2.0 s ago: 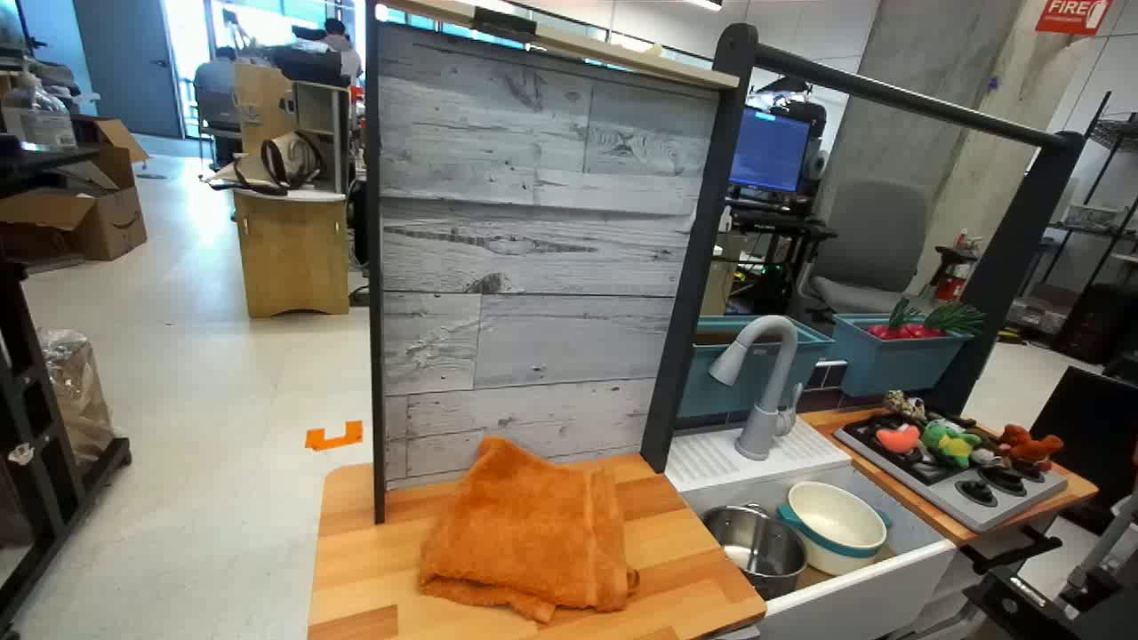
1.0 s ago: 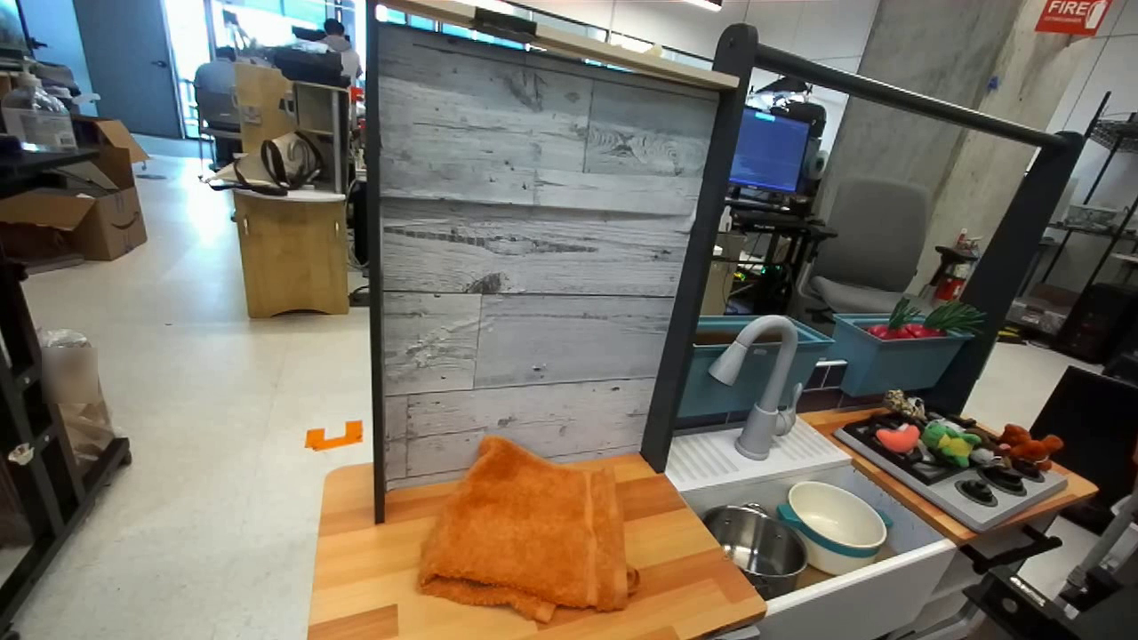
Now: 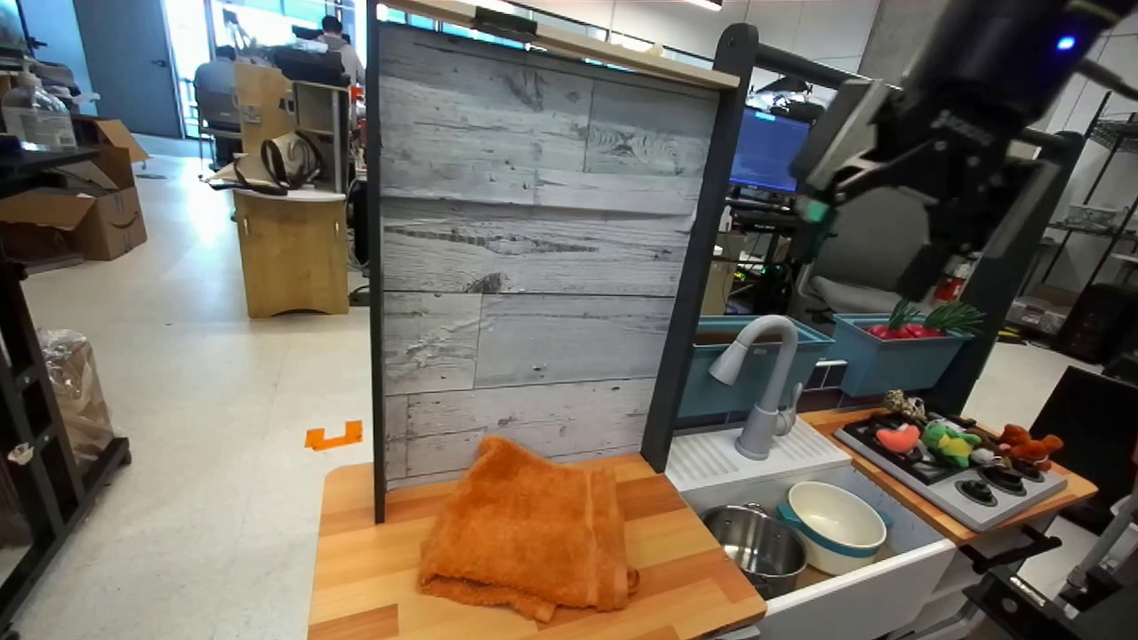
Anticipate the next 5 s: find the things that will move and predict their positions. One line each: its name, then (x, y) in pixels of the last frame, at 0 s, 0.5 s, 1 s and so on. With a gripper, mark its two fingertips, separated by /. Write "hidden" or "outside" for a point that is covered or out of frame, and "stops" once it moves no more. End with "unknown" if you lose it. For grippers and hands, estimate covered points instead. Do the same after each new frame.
orange towel: (528, 532) (528, 532) (528, 532) (528, 532) (528, 532) (528, 532) (541, 534) (530, 560) (508, 571) (591, 511) (594, 515)
gripper: (901, 296)/(801, 263) (720, 389)/(625, 361) (711, 396)/(617, 366) (641, 465)/(558, 443) (617, 511)/(538, 493) (586, 498)/(508, 480) (593, 526)/(515, 511) (603, 550)/(523, 545) (514, 625)/(414, 630) (673, 477)/(607, 466) (651, 506)/(582, 495)

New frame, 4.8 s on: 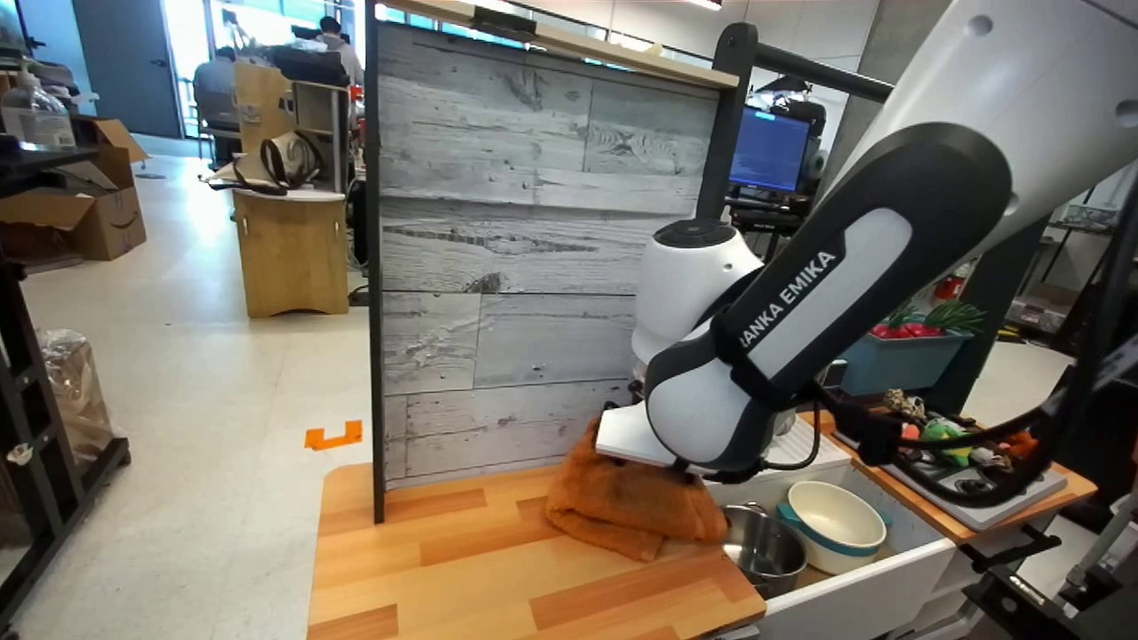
orange towel: (635, 492) (532, 548) (605, 529) (575, 552) (532, 575) (610, 548) (517, 580) (499, 594) (543, 567) (489, 572) (540, 540)
gripper: (687, 479)/(622, 466) (574, 555)/(494, 547) (665, 500)/(596, 494) (649, 501)/(580, 507) (541, 568)/(453, 580) (689, 486)/(620, 496) (583, 548)/(500, 563) (563, 548)/(480, 565) (674, 480)/(607, 496) (521, 529)/(436, 539) (592, 499)/(520, 505)

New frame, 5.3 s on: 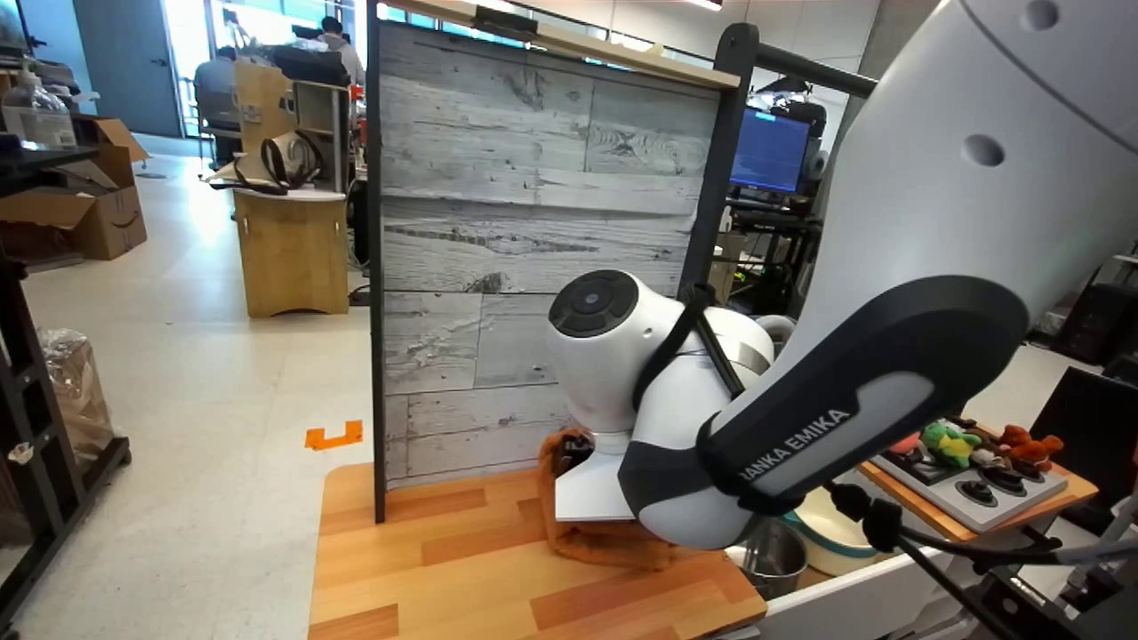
orange towel: (626, 505) (492, 551) (457, 569) (604, 521) (618, 523) (633, 525) (625, 548) (579, 593) (594, 554) (575, 542) (471, 585)
gripper: (661, 474)/(596, 477) (530, 511)/(450, 510) (546, 532)/(466, 531) (644, 499)/(574, 498) (474, 630)/outside (610, 527)/(529, 532) (720, 476)/(647, 482) (605, 602)/(512, 618) (684, 506)/(611, 504) (670, 519)/(596, 515) (484, 557)/(389, 553)

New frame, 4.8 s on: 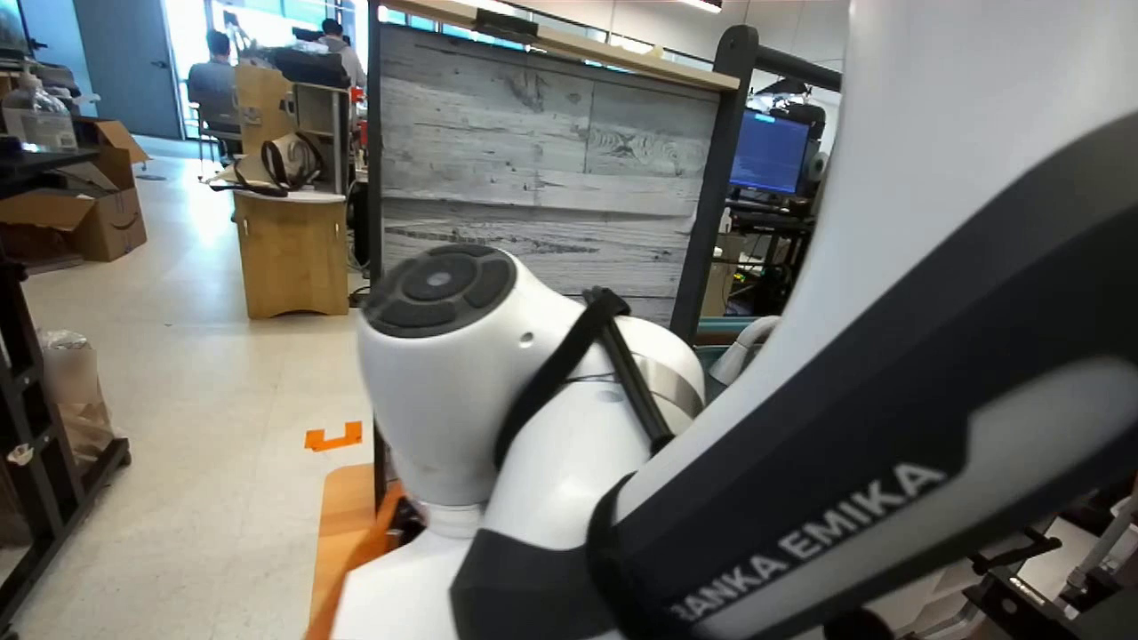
orange towel: (441, 596) (516, 569) (537, 554) (555, 539) (573, 524) stops
gripper: (535, 560)/(446, 557) (576, 528)/(497, 524) (630, 467)/(558, 467) (712, 372)/(638, 368) (743, 385)/(667, 386) (876, 443)/(794, 454) (910, 446)/(828, 446) (948, 394)/(872, 399) (960, 440)/(893, 426) (921, 445)/(889, 434) (908, 433)/(897, 429)

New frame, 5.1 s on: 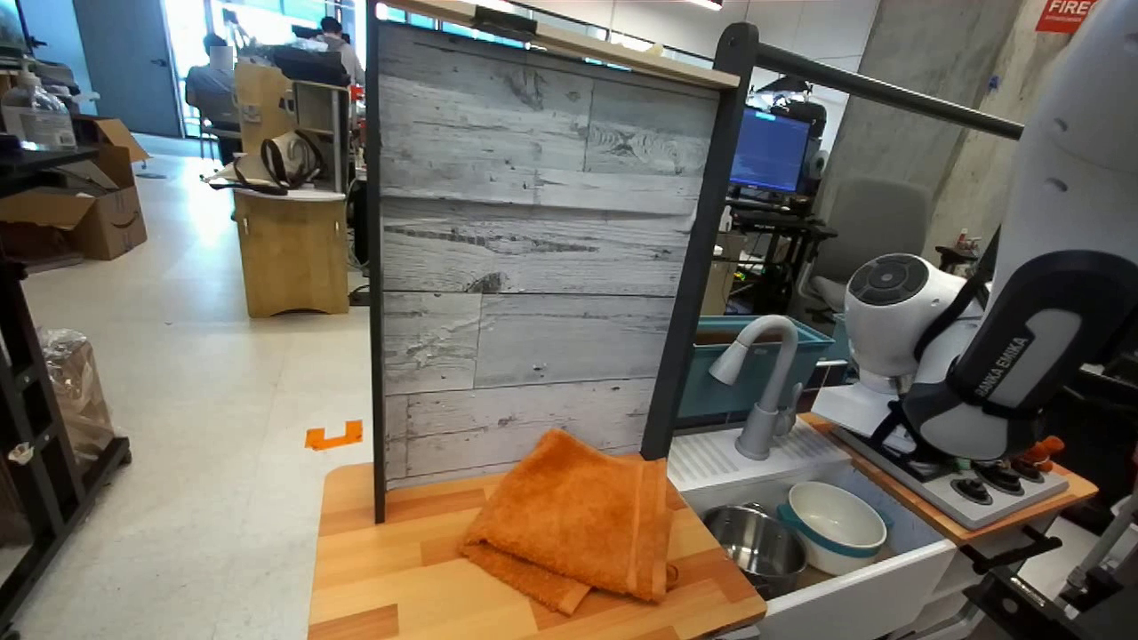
pink plush toy: hidden (850, 450) (828, 478) (832, 515) stops
green and yellow plush toy: hidden hidden hidden hidden (953, 446) (953, 446) (953, 446) (956, 445) (935, 428) (883, 426) (818, 475)
gripper: (899, 425)/(888, 421) (865, 450)/(853, 447) (842, 484)/(819, 477) (875, 470)/(824, 460) (973, 408)/(899, 394) (990, 438)/(923, 412) (988, 457)/(931, 428) (967, 447)/(945, 434) (941, 434)/(933, 430) (881, 401)/(872, 398) (803, 476)/(792, 472)

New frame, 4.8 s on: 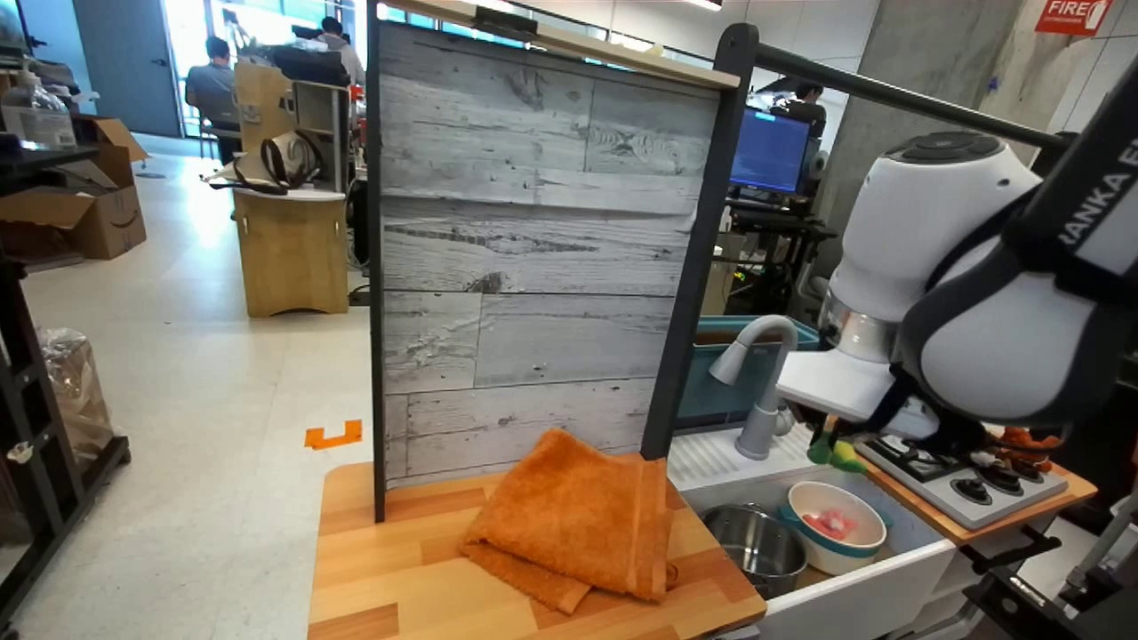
green and yellow plush toy: (836, 453) (791, 505) (736, 535) (730, 532) stops
gripper: (829, 443)/(819, 440) (793, 494)/(775, 489) (813, 489)/(762, 473) (913, 417)/(840, 394) (988, 442)/(921, 412) (985, 476)/(941, 440) (972, 449)/(959, 435) (964, 439)/(964, 438) (934, 457)/(934, 457) (863, 444)/(862, 443) (863, 447)/(862, 446)

